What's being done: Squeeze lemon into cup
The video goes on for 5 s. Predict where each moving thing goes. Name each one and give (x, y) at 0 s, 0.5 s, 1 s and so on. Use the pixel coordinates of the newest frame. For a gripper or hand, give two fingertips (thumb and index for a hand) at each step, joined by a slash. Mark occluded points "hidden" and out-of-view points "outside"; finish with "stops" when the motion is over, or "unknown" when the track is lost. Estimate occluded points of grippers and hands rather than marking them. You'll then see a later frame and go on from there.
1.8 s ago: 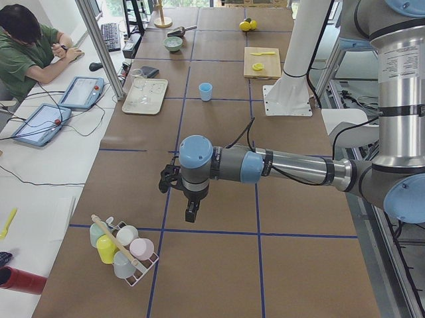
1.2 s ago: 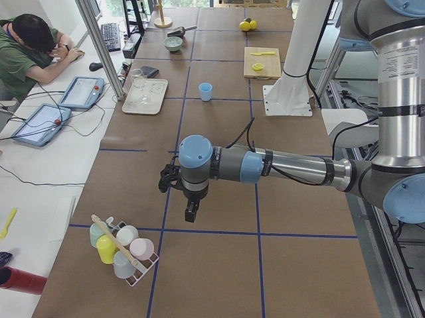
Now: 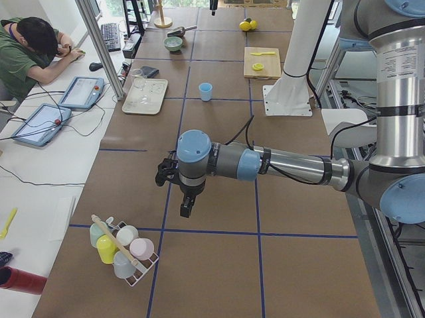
robot's right gripper: (212, 16)/(210, 11) (223, 38)/(221, 33) (239, 57)/(238, 50) (252, 65)/(250, 58) (254, 68)/(253, 60) (256, 70)/(254, 62) (257, 70)/(255, 63) stops

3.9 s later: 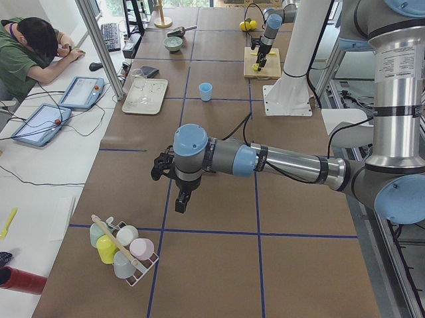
yellow lemon slice: (257, 66) (256, 66) (256, 65) (255, 65) (251, 64) (246, 64) (238, 66) (224, 71) (208, 76) (201, 80) (212, 86)
robot's right gripper: (258, 71)/(256, 65) (258, 71)/(256, 65) (257, 71)/(256, 65) (255, 69)/(254, 64) (253, 64)/(252, 60) (249, 62)/(249, 61) (242, 64)/(242, 63) (226, 68)/(226, 67) (206, 75)/(206, 74) (201, 78)/(201, 77) (202, 83)/(203, 76)

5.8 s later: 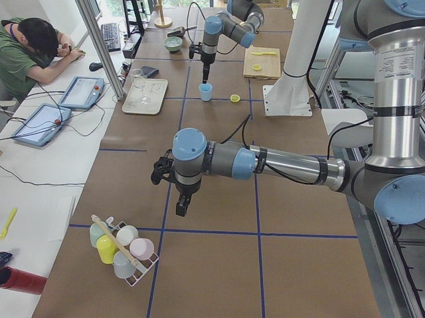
steel muddler with black tip: hidden (195, 170) (195, 170) (195, 170) (195, 170) (195, 170) (195, 170) (195, 170) (195, 170) (191, 159) (185, 143)
robot's left gripper: (183, 212)/(191, 190) (175, 203)/(185, 182) (148, 183)/(165, 166) (149, 161)/(165, 146) (164, 154)/(177, 140) (173, 164)/(177, 154) (177, 169)/(180, 159) (177, 172)/(181, 163) (178, 173)/(182, 165) (179, 171)/(181, 166) (177, 155)/(179, 151)
robot's right gripper: (203, 83)/(204, 73) (195, 68)/(194, 59) (184, 40)/(183, 32) (190, 14)/(189, 8) (205, 9)/(204, 4) (209, 7)/(207, 1) stops

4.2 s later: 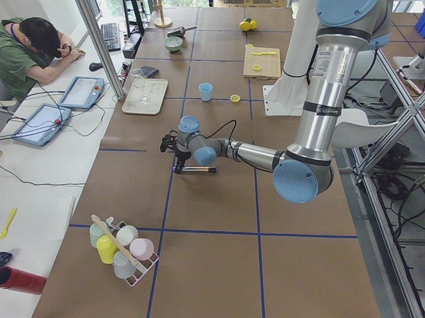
steel muddler with black tip: (195, 170) (189, 154) (183, 138) (179, 116) (176, 89) (184, 77) (193, 68) (199, 68) (202, 73) (205, 77) (201, 70)
robot's left gripper: (179, 173)/(182, 166) (179, 168)/(181, 163) (173, 145)/(176, 141) (161, 96)/(166, 93) (169, 66)/(173, 64) (178, 49)/(183, 48) (188, 49)/(193, 48) (198, 56)/(203, 55) (199, 61)/(203, 59) (201, 68)/(205, 67) (201, 65)/(205, 63)

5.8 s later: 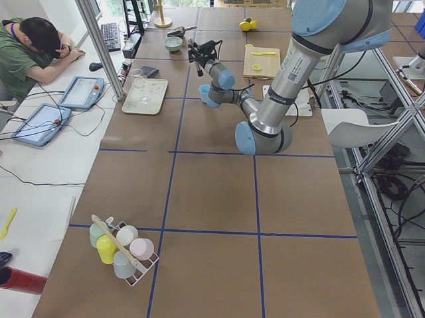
steel muddler with black tip: (196, 58) (191, 76) (185, 95) (186, 118) (193, 143) (195, 153) (196, 162) (197, 167) (197, 168) (197, 168) hidden
hand on the left: (56, 50)/(56, 54) (55, 50)/(54, 52) (54, 50)/(53, 49) (55, 54)/(54, 54) (56, 60)/(59, 64) stops
robot's left gripper: (189, 47)/(194, 45) (176, 58)/(180, 56) (170, 82)/(174, 80) (169, 109)/(173, 107) (178, 143)/(180, 140) (183, 158)/(184, 154) (181, 168)/(183, 164) (180, 172)/(183, 165) (171, 168)/(179, 156) (150, 192)/(165, 178) (161, 223)/(174, 203)

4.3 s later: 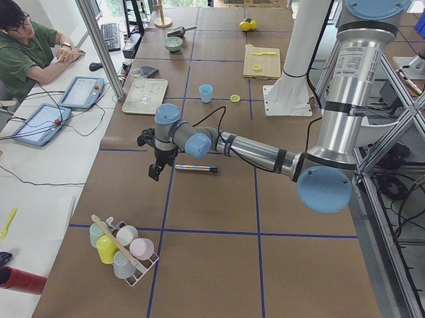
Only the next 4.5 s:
robot's left gripper: (158, 178)/(170, 165) (150, 214)/(165, 196) (181, 227)/(190, 204) (184, 227)/(191, 203) (181, 225)/(189, 201) (182, 223)/(190, 199) (185, 225)/(193, 201) stops

